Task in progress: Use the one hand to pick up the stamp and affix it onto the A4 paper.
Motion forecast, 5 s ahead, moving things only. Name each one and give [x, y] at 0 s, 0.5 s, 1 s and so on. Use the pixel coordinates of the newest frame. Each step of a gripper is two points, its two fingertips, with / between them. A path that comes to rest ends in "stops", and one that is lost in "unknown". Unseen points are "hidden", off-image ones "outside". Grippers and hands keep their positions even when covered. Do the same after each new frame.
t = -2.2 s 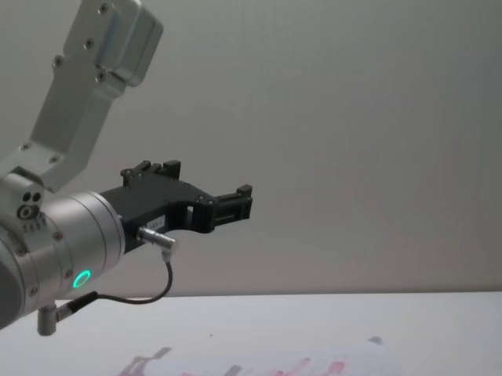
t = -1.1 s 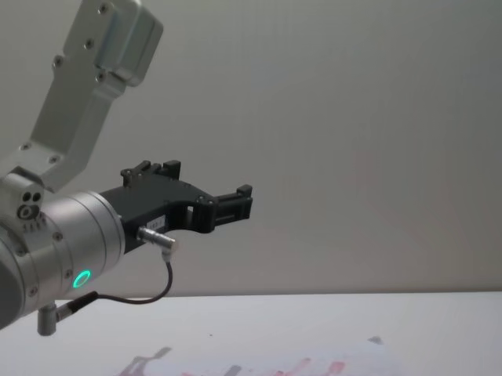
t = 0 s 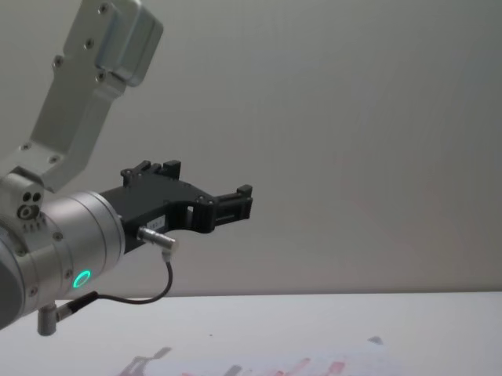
wooden stamp: hidden [461, 370] hidden hidden hidden [315, 372] [344, 350] [411, 344] [460, 352] hidden hidden
white paper with red marks: [264, 365] [264, 365] [262, 365] [260, 366] [256, 368] [251, 365] stops
right gripper: outside [447, 374]/[480, 374] [403, 374]/[435, 374] [347, 374]/[379, 374] [316, 374]/[347, 374] [308, 374]/[338, 374] [330, 363]/[360, 352] [393, 363]/[424, 346] [441, 371]/[473, 356] outside outside

